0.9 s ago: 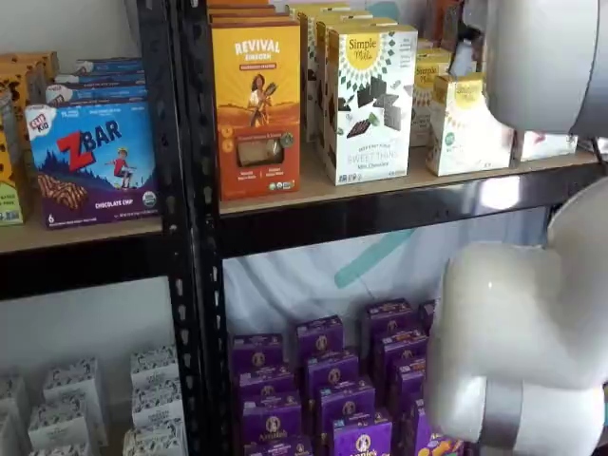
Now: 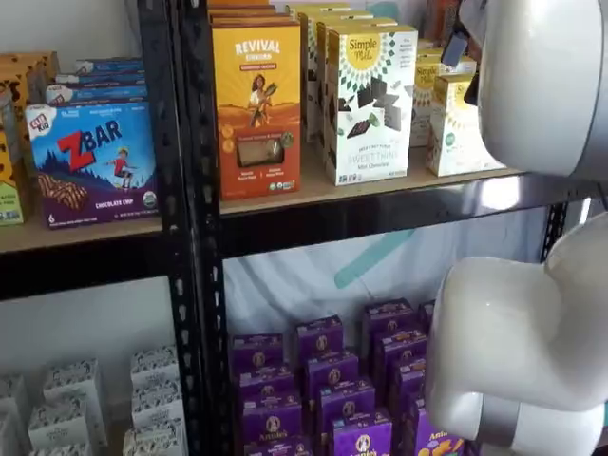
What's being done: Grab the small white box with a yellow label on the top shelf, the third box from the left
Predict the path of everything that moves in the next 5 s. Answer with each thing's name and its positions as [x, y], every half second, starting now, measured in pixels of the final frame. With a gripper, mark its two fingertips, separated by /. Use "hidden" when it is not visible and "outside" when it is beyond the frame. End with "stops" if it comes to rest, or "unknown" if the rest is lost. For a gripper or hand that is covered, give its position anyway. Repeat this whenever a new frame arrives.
small white box with yellow label: [470, 124] [470, 124] [470, 124] [470, 124] [470, 124] [472, 124] [474, 124] [476, 124] [478, 126] [478, 130] [479, 144]
robot gripper: [471, 103]/[448, 64] [476, 106]/[452, 70] [478, 112]/[454, 77] [476, 119]/[454, 84] [478, 122]/[456, 89] [475, 120]/[461, 98] [473, 119]/[463, 104] [472, 117]/[464, 105] [478, 117]/[469, 105] [485, 118]/[477, 106] [491, 129]/[482, 116]

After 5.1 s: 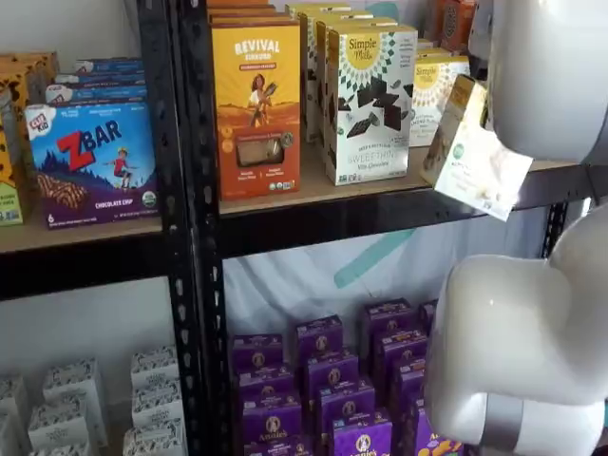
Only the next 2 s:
small white box with yellow label: [480, 147] [481, 161] [479, 172] [477, 180] [473, 186]
robot gripper: [492, 131]/[483, 118] [496, 144]/[486, 131] [499, 156]/[489, 142] [499, 163]/[488, 149] [498, 168]/[486, 154]

